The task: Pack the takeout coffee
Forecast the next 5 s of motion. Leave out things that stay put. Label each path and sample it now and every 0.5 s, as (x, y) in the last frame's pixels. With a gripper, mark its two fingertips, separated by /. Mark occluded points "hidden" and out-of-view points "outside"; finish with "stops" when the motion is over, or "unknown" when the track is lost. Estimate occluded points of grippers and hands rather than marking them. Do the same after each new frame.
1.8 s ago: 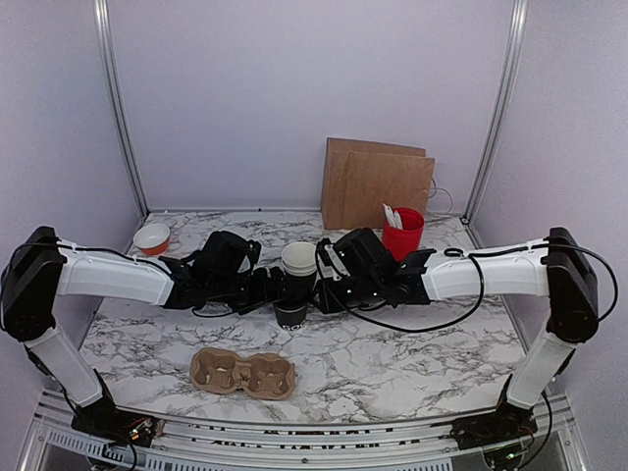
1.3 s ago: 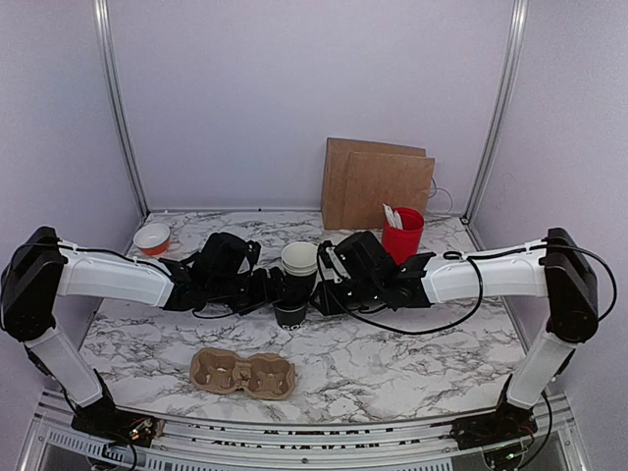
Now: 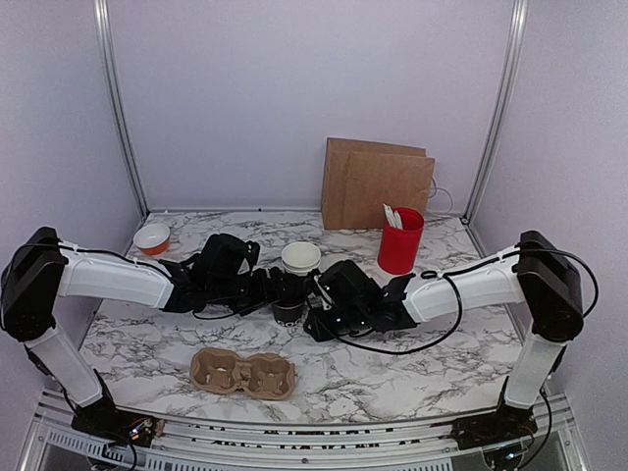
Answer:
robot's left gripper: (268, 301)/(295, 290) (267, 300)/(294, 290) (260, 288)/(287, 279) (254, 302)/(272, 290) (258, 303)/(273, 290) (259, 306)/(271, 294) stops
robot's right gripper: (306, 326)/(317, 324) (306, 312)/(318, 310) (299, 281)/(314, 278) (307, 283)/(320, 284) (307, 276)/(320, 278) (290, 279)/(305, 277) (287, 283)/(306, 278) (286, 285)/(308, 277) (282, 283)/(307, 273) (279, 288)/(304, 276) (278, 292)/(303, 278)

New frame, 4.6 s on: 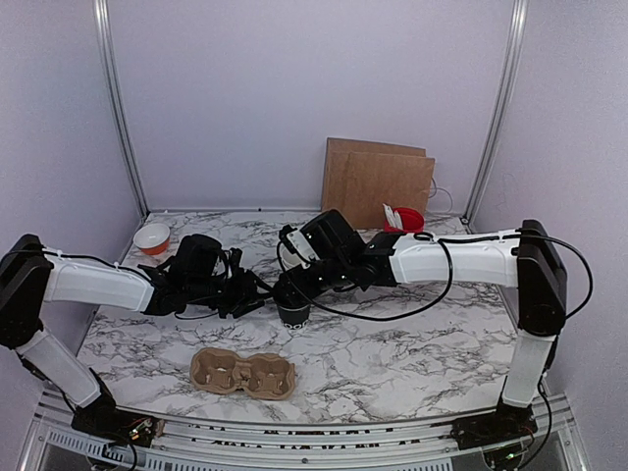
black lidded coffee cup: (293, 302) (295, 308) (297, 306) (298, 306) (299, 306) (300, 306) (300, 306) (300, 306) (301, 306) (303, 306) (309, 304)
robot's left gripper: (263, 302)/(274, 293) (263, 303)/(274, 294) (264, 304)/(274, 294) (264, 303)/(274, 293) (267, 302)/(277, 292) (270, 307)/(281, 297) (270, 306)/(281, 297) (271, 304)/(281, 295) (274, 304)/(283, 294) (282, 301)/(286, 296) (290, 299)/(292, 298)
robot's right gripper: (279, 290)/(304, 277) (278, 292)/(303, 278) (279, 294)/(308, 280) (283, 293)/(312, 280) (283, 297)/(312, 283) (289, 299)/(315, 286) (289, 299)/(315, 286) (289, 299)/(315, 286) (288, 300)/(314, 287) (289, 299)/(315, 287) (296, 298)/(323, 287)

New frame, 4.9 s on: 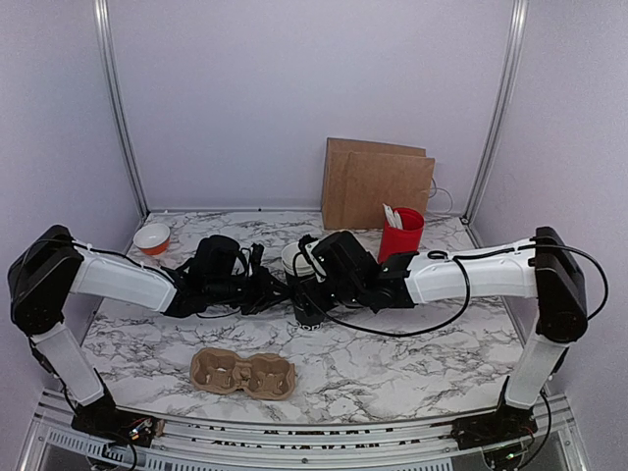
black lidded coffee cup: (308, 304) (312, 304) (314, 306) (344, 305) (394, 303) (444, 301) (457, 301) stops
robot's left gripper: (289, 299)/(291, 297) (287, 299)/(295, 294) (267, 286)/(290, 276) (256, 270)/(279, 260) (263, 267)/(285, 256) (263, 267)/(285, 256) (262, 268)/(285, 257) (262, 268)/(284, 258) (257, 267)/(280, 256) (244, 267)/(266, 256) (226, 264)/(247, 252)
robot's right gripper: (295, 298)/(322, 287) (298, 298)/(325, 287) (300, 296)/(328, 287) (331, 292)/(360, 285) (407, 285)/(435, 286) (447, 284)/(475, 290) (444, 284)/(481, 292) (447, 266)/(485, 275) (435, 185)/(469, 197) (435, 148)/(456, 165) (429, 154)/(445, 170)

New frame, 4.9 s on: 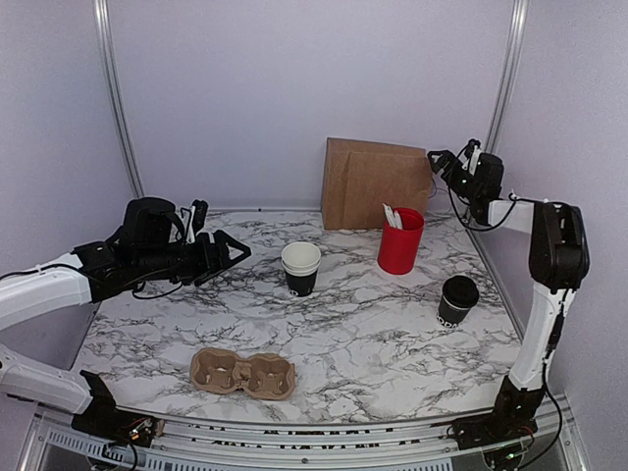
brown paper bag: (377, 185) (375, 185) (366, 184) (345, 181) (325, 182) (289, 188) (239, 196) (211, 214) (192, 235) (205, 238) (228, 234)
robot's left gripper: (228, 264)/(249, 251) (208, 262)/(229, 246) (209, 262)/(231, 246) (219, 263)/(243, 248) (217, 263)/(240, 247) (197, 246)/(219, 229) (170, 231)/(193, 212) (168, 211)/(192, 192) (170, 218)/(195, 200) (151, 237)/(173, 221) (153, 245)/(176, 231)
robot's right gripper: (430, 155)/(446, 171) (425, 151)/(437, 166) (410, 156)/(416, 165) (394, 160)/(396, 162) (363, 131)/(363, 131) (303, 138)/(303, 138) (265, 166)/(265, 166) (228, 203)/(228, 203) (188, 254)/(188, 254) (191, 266)/(191, 266) (196, 268)/(196, 268)

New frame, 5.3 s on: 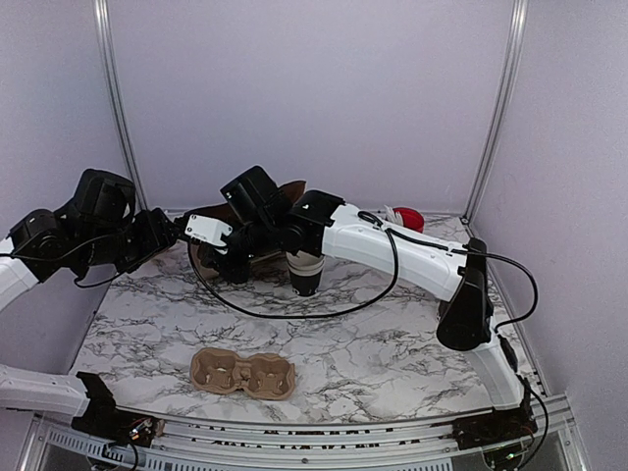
brown paper bag: (241, 233) (234, 237) (225, 243) (221, 243) (230, 239) stops
cardboard cup carrier: (242, 373) (242, 373) (242, 373) (242, 373) (242, 373) (242, 373) (242, 373) (242, 373) (242, 373) (242, 373) (262, 372)
robot's left gripper: (155, 249)/(181, 232) (158, 237)/(179, 215) (162, 229)/(177, 210) (172, 224)/(179, 216) (170, 211)/(170, 211) (169, 200)/(171, 195) (164, 209)/(173, 183) (137, 219)/(158, 186) (133, 245)/(157, 218) (131, 250)/(156, 225) (130, 256)/(155, 231)
robot's right gripper: (203, 268)/(203, 268) (188, 269)/(188, 269) (190, 260)/(190, 260) (194, 262)/(194, 262) (187, 268)/(198, 228) (202, 210)/(232, 168) (243, 219)/(277, 186) (258, 267)/(292, 244) (256, 369)/(285, 356) (250, 382)/(279, 370) (264, 389)/(293, 375)

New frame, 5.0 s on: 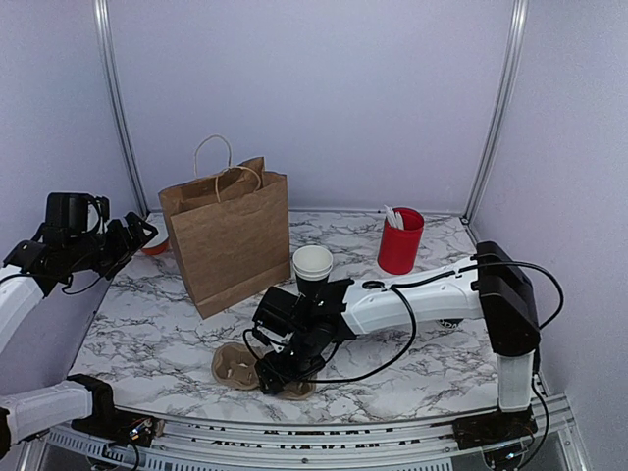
cardboard cup carrier: (264, 372) (316, 341) (341, 326) (340, 320) (339, 310) stops
robot's left gripper: (130, 256)/(155, 231) (130, 257)/(155, 231) (130, 260)/(155, 234) (131, 261)/(156, 235) (130, 261)/(155, 235) (129, 262)/(154, 235) (127, 261)/(152, 234) (120, 252)/(146, 224) stops
robot's right gripper: (264, 389)/(293, 375) (338, 347)/(369, 334) (324, 344)/(356, 333) (341, 369)/(374, 362) (344, 299)/(375, 297) (324, 319)/(354, 308) (322, 317)/(348, 306) (326, 311)/(349, 302) (329, 311)/(352, 301) (329, 314)/(350, 306) (329, 317)/(344, 311)

